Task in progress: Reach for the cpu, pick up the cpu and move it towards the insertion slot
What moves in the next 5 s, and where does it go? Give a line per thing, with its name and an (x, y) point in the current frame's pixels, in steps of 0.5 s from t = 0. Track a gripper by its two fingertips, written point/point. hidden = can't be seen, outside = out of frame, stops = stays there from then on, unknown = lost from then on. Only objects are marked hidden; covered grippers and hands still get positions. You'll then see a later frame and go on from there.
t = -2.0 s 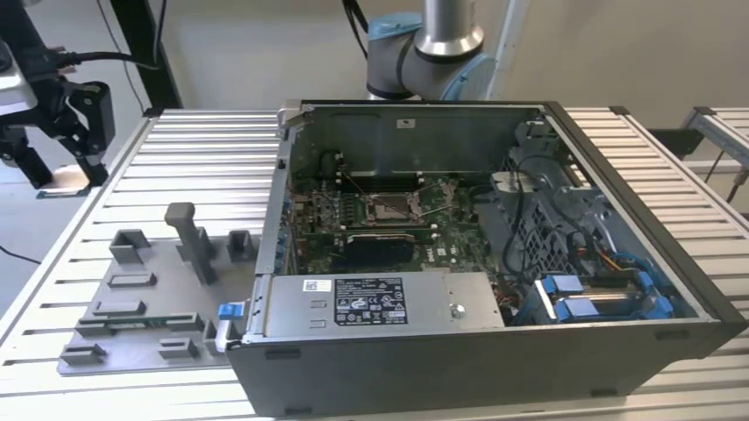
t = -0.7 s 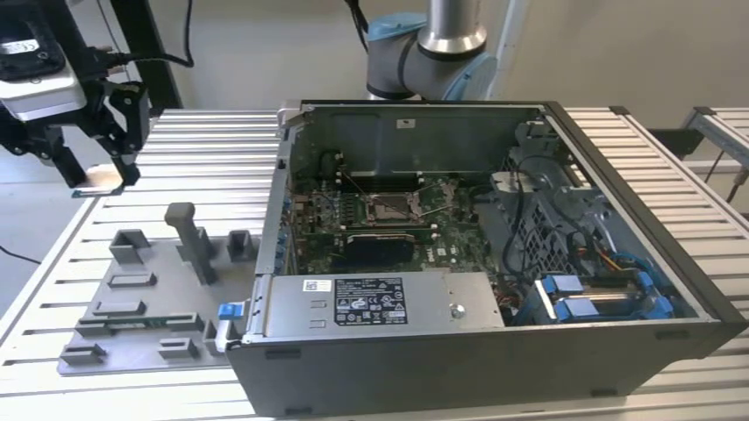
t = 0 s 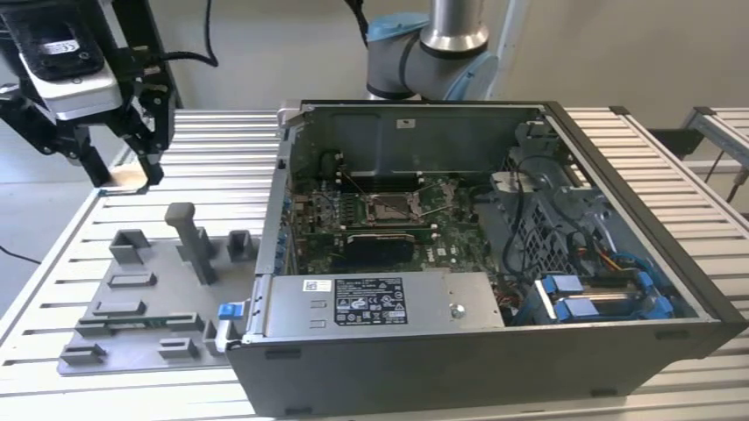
square metal CPU chip: (126, 179) (141, 179) (158, 179) (180, 178) (199, 177) (215, 177) (232, 177) (246, 175) (261, 175) (276, 175) (292, 175)
gripper: (132, 181)/(132, 181) (150, 181)/(150, 181) (166, 181)/(166, 181) (185, 181)/(185, 181) (203, 181)/(203, 181) (221, 181)/(221, 181) (237, 181)/(237, 181) (252, 181)/(252, 181) (265, 181)/(265, 181) (280, 181)/(280, 181) (295, 181)/(295, 181)

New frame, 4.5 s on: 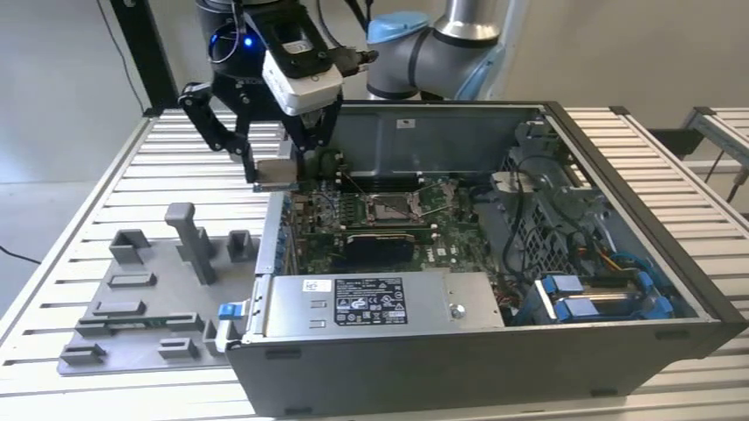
square metal CPU chip: (276, 175) (292, 175) (308, 174) (324, 173) (344, 173) (364, 172) (384, 172) (395, 171) (401, 170) (407, 169) (412, 168)
gripper: (280, 181)/(280, 181) (295, 181)/(295, 181) (308, 181)/(308, 181) (325, 181)/(325, 181) (346, 181)/(346, 181) (367, 181)/(367, 181) (384, 181)/(384, 181) (399, 180)/(399, 180) (408, 179)/(408, 179) (412, 178)/(412, 178) (414, 177)/(414, 177)

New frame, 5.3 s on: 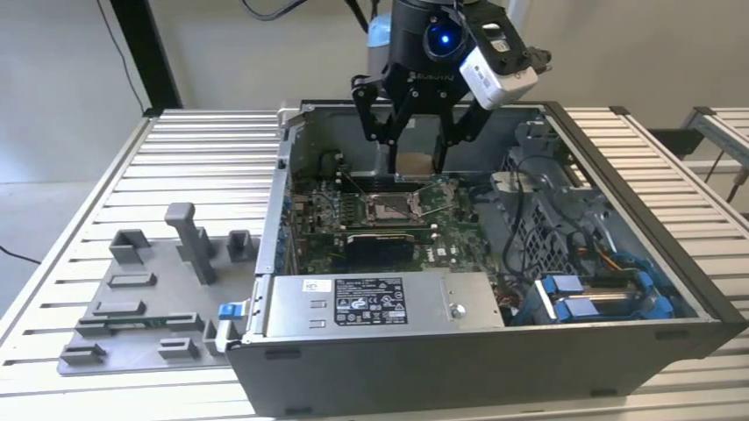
square metal CPU chip: (415, 167) (414, 161) (413, 156) (411, 149) (410, 143) (408, 137) (406, 131) (405, 127) (404, 124) stops
gripper: (414, 177)/(414, 177) (414, 173)/(414, 173) (413, 165)/(413, 165) (412, 158)/(412, 158) (410, 152)/(410, 152) (408, 146)/(408, 146) (406, 140)/(406, 140) (404, 134)/(404, 134) (403, 129)/(403, 129) stops

